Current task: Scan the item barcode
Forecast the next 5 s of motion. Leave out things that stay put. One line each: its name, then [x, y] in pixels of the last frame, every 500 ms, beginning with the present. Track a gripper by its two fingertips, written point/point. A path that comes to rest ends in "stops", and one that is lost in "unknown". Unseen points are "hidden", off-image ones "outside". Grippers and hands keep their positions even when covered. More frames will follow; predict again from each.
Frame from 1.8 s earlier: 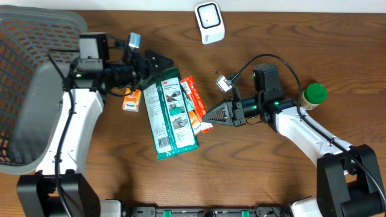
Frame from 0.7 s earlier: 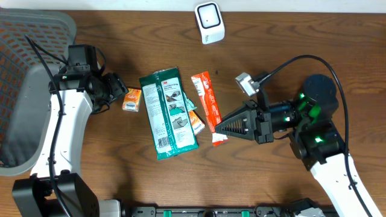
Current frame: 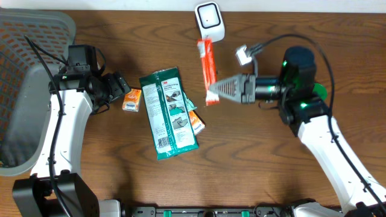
red coffee stick sachet: [208, 72] [242, 39] hidden hidden hidden hidden hidden [261, 57] [281, 77] [314, 101] [321, 103]
jar with green lid: [313, 96] [313, 96] [313, 96] [313, 96] [313, 96] [313, 96] [313, 96] [313, 96] [315, 97] [332, 104] [341, 107]
robot's right gripper: [211, 87]/[211, 87] [247, 58]/[247, 58] [225, 21]/[225, 21] [217, 14]/[217, 14] [233, 31]/[233, 31] [229, 31]/[229, 31] [229, 32]/[229, 32] [248, 41]/[248, 41] [284, 99]/[284, 99] [311, 111]/[313, 111] [299, 101]/[323, 106]

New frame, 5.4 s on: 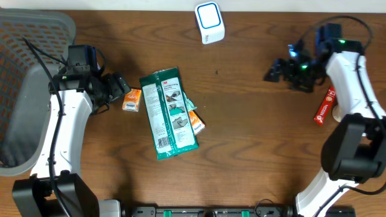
green 3M gloves package: [169, 113] [169, 113] [169, 113] [167, 114] [165, 115] [163, 116] [160, 118] [160, 117] [167, 112] [190, 108] [207, 105]
robot's left gripper: [100, 100]/[124, 86] [100, 100]/[124, 86] [111, 106]/[122, 100] [138, 123]/[139, 122] [139, 126]/[142, 125] [140, 127]/[143, 126] [140, 127]/[144, 125] [140, 127]/[144, 125] [140, 126]/[142, 125] [121, 116]/[131, 112] [122, 128]/[136, 122]
robot's right gripper: [261, 78]/[283, 86] [191, 94]/[204, 88] [175, 104]/[188, 98] [170, 106]/[179, 101] [172, 111]/[182, 107] [166, 116]/[175, 113] [158, 118]/[166, 115] [154, 123]/[161, 121] [163, 123]/[163, 123] [206, 100]/[206, 100] [207, 110]/[207, 110]

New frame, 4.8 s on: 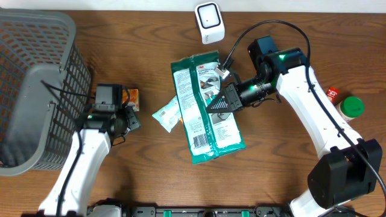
green 3M gloves package: [207, 107] [207, 104] [239, 81] [214, 78] [200, 43] [189, 14] [186, 14] [181, 16] hidden [236, 71] [267, 95]
robot's left gripper: [120, 123]/[133, 118] [121, 126]/[137, 120] [109, 113]/[133, 104] stops
robot's right gripper: [208, 110]/[208, 110] [209, 109]/[209, 109] [239, 95]/[239, 95] [221, 78]/[221, 78] [211, 10]/[211, 10] [200, 13]/[200, 13] [189, 12]/[189, 12] [189, 29]/[189, 29] [186, 21]/[186, 21] [230, 63]/[230, 63] [271, 104]/[273, 104]

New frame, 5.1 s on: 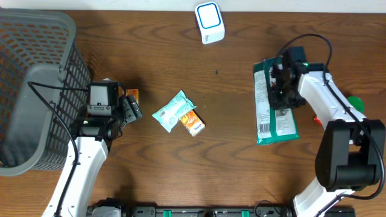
green 3M gloves package: [275, 101] [275, 102] [274, 103] [274, 104] [285, 105] [301, 105] stops
small orange tissue pack: [192, 123] [192, 123] [192, 123] [192, 123] [192, 123] [192, 123] [192, 123] [192, 123] [192, 123] [200, 119] [213, 112]
robot's right gripper: [272, 106]/[283, 105] [254, 99]/[277, 99] [232, 98]/[232, 98] [245, 100]/[245, 100] [263, 110]/[263, 110] [270, 108]/[275, 108] [213, 112]/[223, 109] [186, 109]/[194, 103] [198, 107]/[205, 104] [199, 120]/[204, 117] [198, 127]/[198, 127]

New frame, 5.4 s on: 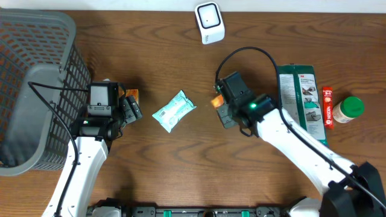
small orange tissue pack: [223, 107] [226, 106] [229, 105] [227, 104] [227, 105] [227, 105] [227, 105] [231, 99] [235, 92] hidden hidden
robot's right gripper: [231, 109]/[231, 109] [244, 109]/[244, 109] [232, 116]/[238, 111] [219, 110]/[230, 103] [218, 99]/[234, 94] [220, 108]/[234, 104] [221, 105]/[231, 102] [230, 107]/[233, 106] [235, 95]/[236, 95] [248, 42]/[249, 42] [223, 19]/[224, 19]

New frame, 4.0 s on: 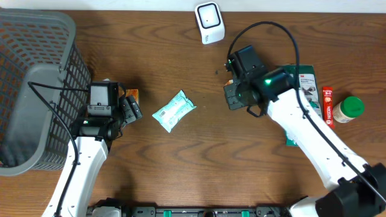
small orange tissue pack: [235, 92] hidden hidden hidden hidden hidden hidden [306, 92] stops
robot's right gripper: [235, 95]/[236, 95] [248, 42]/[249, 42] [223, 19]/[224, 19] [218, 23]/[219, 23] [217, 21]/[218, 21] [248, 19]/[249, 19] [302, 68]/[303, 67] [303, 96]/[319, 95] [294, 94]/[308, 94] [289, 90]/[305, 90] [268, 86]/[287, 87]

